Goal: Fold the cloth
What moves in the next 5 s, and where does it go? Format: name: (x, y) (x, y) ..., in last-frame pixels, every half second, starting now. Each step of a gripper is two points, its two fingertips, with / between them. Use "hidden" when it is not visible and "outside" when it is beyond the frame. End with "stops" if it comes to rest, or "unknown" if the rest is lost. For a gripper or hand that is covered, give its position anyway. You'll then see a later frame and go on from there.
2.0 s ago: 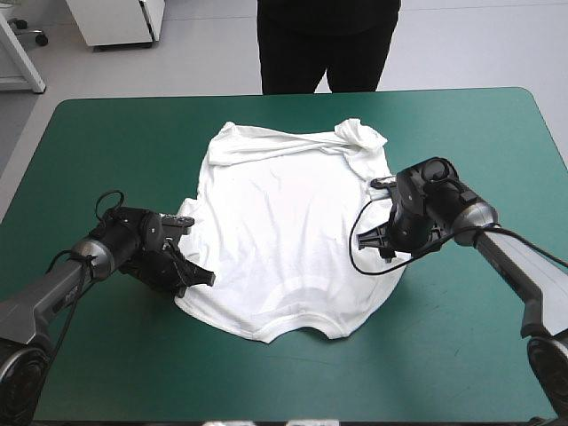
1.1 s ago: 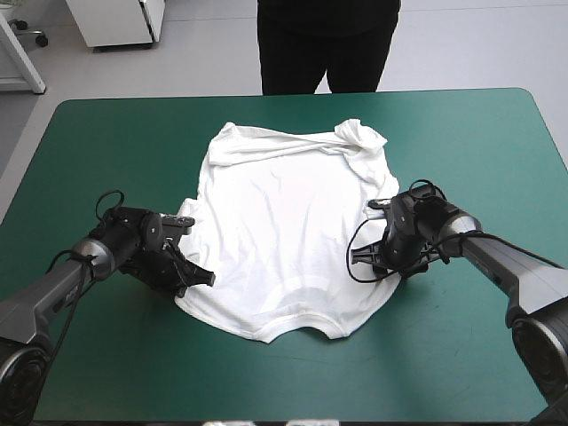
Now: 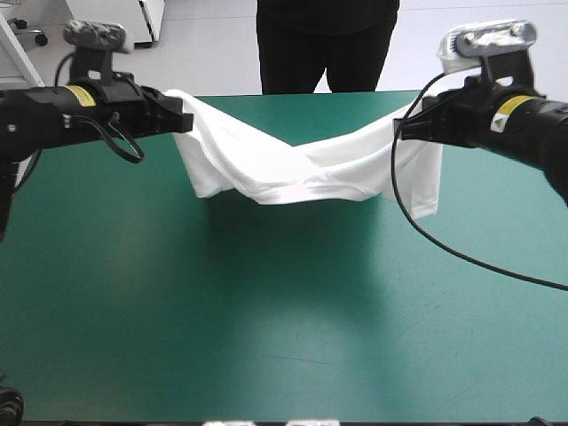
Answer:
white T-shirt: (309, 163) (302, 142) (300, 158) (301, 199) (302, 234) (302, 242) stops
left gripper: (172, 99)/(168, 100) outside outside outside (211, 84)/(206, 85) (228, 111)/(224, 111) (238, 115)/(218, 120) (234, 111)/(199, 121) (213, 130)/(178, 146) (186, 180)/(150, 200) (166, 243)/(129, 266)
right gripper: (424, 107)/(430, 108) outside outside outside (410, 100)/(414, 101) (412, 122)/(417, 123) (405, 134)/(426, 136) (405, 137)/(441, 140) (414, 136)/(454, 138) (411, 136)/(451, 139) (408, 137)/(448, 139)

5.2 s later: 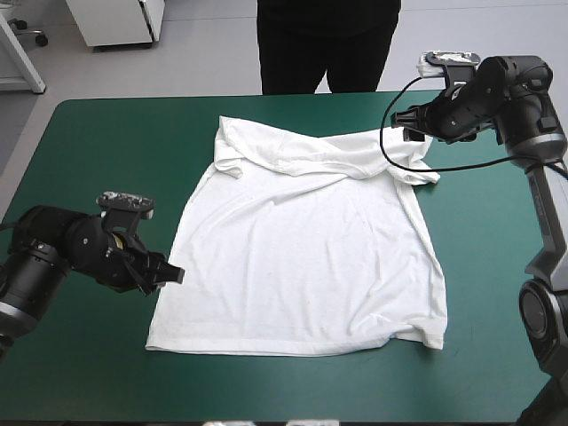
white T-shirt: (302, 243) (302, 243) (302, 243) (302, 243) (302, 243) (302, 243) (302, 243) (302, 242) (304, 227) (304, 185) (299, 154)
left gripper: (162, 264)/(123, 288) (162, 318)/(125, 329) (163, 342)/(147, 343) (163, 343)/(160, 343) (163, 343)/(160, 343) (163, 343)/(160, 343) (163, 343)/(160, 343) (164, 341)/(160, 340) (169, 294)/(166, 294) (158, 178)/(154, 179) outside
right gripper: (408, 137)/(448, 139) (408, 137)/(448, 139) (408, 137)/(448, 139) (420, 173)/(460, 175) (426, 240)/(466, 240) (419, 296)/(457, 296) (423, 318)/(452, 318) (426, 336)/(448, 338) (427, 293)/(435, 294) (442, 184)/(447, 184) outside

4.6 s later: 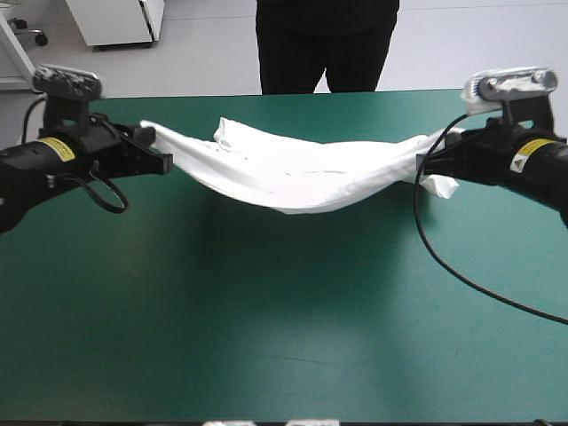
white T-shirt: (304, 169) (297, 148) (296, 112) (294, 76) (306, 79) (311, 131) (308, 156) (305, 179) (305, 209) (303, 242) (301, 252)
left gripper: (153, 134)/(147, 135) outside outside outside (204, 3)/(200, 4) (215, 115)/(212, 116) (209, 185)/(206, 186) (194, 238)/(191, 239) (182, 299)/(178, 300) (165, 357)/(161, 358) (157, 372)/(153, 374)
right gripper: (448, 141)/(453, 142) outside outside outside (419, 20)/(423, 20) (421, 112)/(425, 113) (404, 185)/(408, 186) (406, 242)/(410, 243) (429, 299)/(433, 300) (444, 341)/(448, 341) (440, 354)/(454, 357)

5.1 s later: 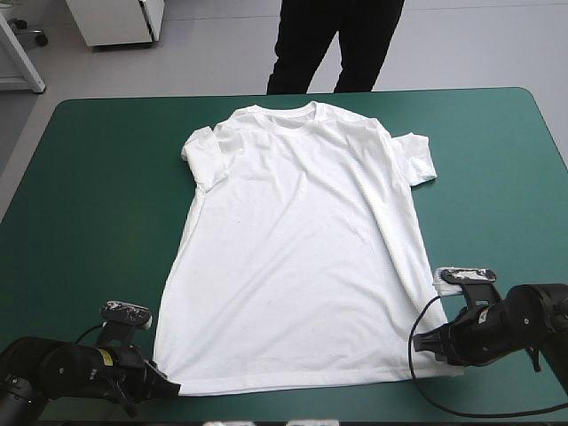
left gripper: (156, 374)/(152, 375) (166, 323)/(151, 323) (175, 271)/(150, 270) (185, 220)/(149, 218) (195, 221)/(162, 217) (203, 221)/(176, 217) (201, 221)/(193, 219) (201, 221)/(197, 219) stops
right gripper: (438, 356)/(454, 359) (442, 325)/(466, 328) (446, 293)/(478, 297) (449, 262)/(490, 265) (450, 262)/(491, 265) (448, 257)/(489, 260) (434, 227)/(473, 229) (421, 217)/(456, 218) (409, 211)/(439, 214) (396, 205)/(422, 209) (406, 208)/(410, 207)

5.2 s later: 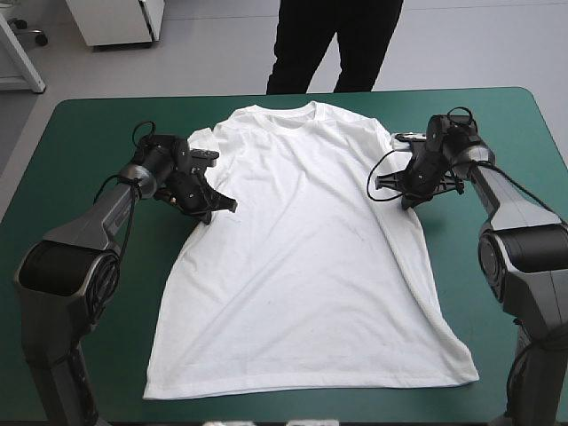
white T-shirt: (301, 254) (310, 243) (303, 176) (303, 136) (306, 147) (309, 170) (307, 203) (306, 228) (306, 234) stops
left gripper: (208, 223)/(204, 221) (194, 174)/(191, 173) (154, 90)/(150, 91) (154, 32)/(148, 33) (176, 92)/(171, 93) (193, 174)/(189, 174) (184, 247)/(180, 247) (179, 290)/(176, 289) (187, 309)/(154, 303) (171, 280)/(133, 278) (167, 263)/(130, 265)
right gripper: (405, 209)/(408, 208) (419, 164)/(424, 164) (447, 94)/(451, 95) (457, 38)/(462, 39) (440, 90)/(445, 91) (423, 166)/(428, 166) (423, 246)/(428, 246) (424, 292)/(429, 292) (413, 299)/(445, 300) (434, 256)/(473, 258) (443, 237)/(477, 242)

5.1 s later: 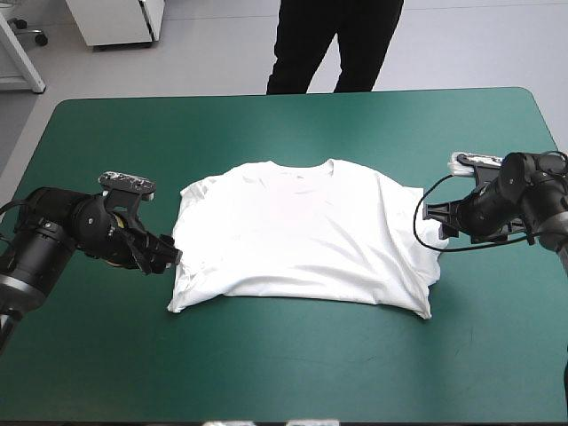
left gripper: (167, 261)/(130, 263) (167, 259)/(130, 262) (167, 259)/(130, 262) (168, 259)/(132, 262) (169, 261)/(132, 264) (168, 261)/(132, 264) (167, 267)/(128, 267) (178, 287)/(140, 285) (184, 299)/(151, 296) (182, 301)/(161, 299) (181, 304)/(171, 302)
right gripper: (444, 235)/(477, 241) (434, 241)/(463, 245) (440, 246)/(453, 247) (418, 218)/(424, 218) (352, 239)/(357, 239) (342, 228)/(373, 228) (387, 215)/(425, 214) (394, 215)/(431, 215) (399, 223)/(434, 223) (401, 238)/(435, 237) (403, 253)/(436, 252)

